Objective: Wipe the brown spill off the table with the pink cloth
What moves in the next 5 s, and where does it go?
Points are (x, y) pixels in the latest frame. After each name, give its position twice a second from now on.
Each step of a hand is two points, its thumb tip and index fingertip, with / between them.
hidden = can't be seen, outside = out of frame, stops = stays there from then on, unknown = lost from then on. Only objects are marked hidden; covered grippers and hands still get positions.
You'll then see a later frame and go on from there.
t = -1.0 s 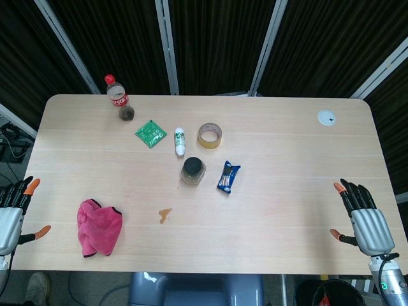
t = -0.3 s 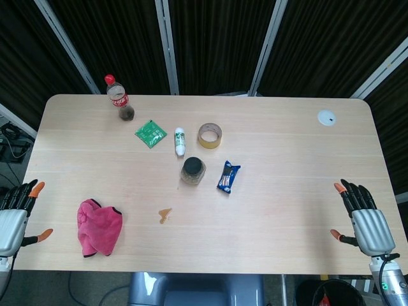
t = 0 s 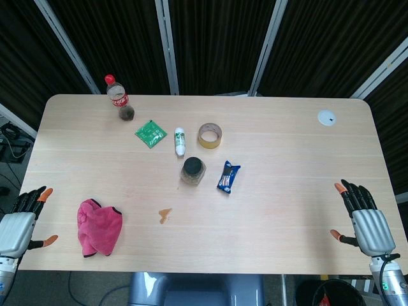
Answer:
pink cloth: (99, 227) (99, 227) (99, 227) (100, 228) (107, 222) (129, 204) (152, 205) (167, 213) (180, 221) (167, 215) (133, 200)
left robot hand: (57, 237)/(52, 189) (68, 243)/(70, 198) (81, 237)/(84, 196) (89, 237)/(94, 205) (98, 223)/(99, 205) (119, 209)/(122, 189) (142, 211)/(147, 191) (159, 221)/(165, 201) (173, 229)/(180, 209) (158, 220)/(163, 201) (118, 202)/(121, 184)

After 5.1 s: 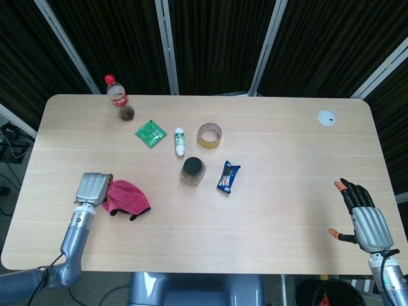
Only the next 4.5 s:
pink cloth: (125, 198) (133, 198) (168, 214) (187, 221) (169, 209) (141, 193) (131, 184) (126, 186) (122, 191) (122, 191)
left robot hand: (108, 199)/(112, 180) (120, 204)/(123, 183) (161, 223)/(166, 203) (180, 229)/(186, 209) (154, 211)/(158, 192) (125, 194)/(127, 175) (116, 188)/(118, 163) (108, 190)/(107, 148) (85, 195)/(79, 153) (57, 212)/(46, 166)

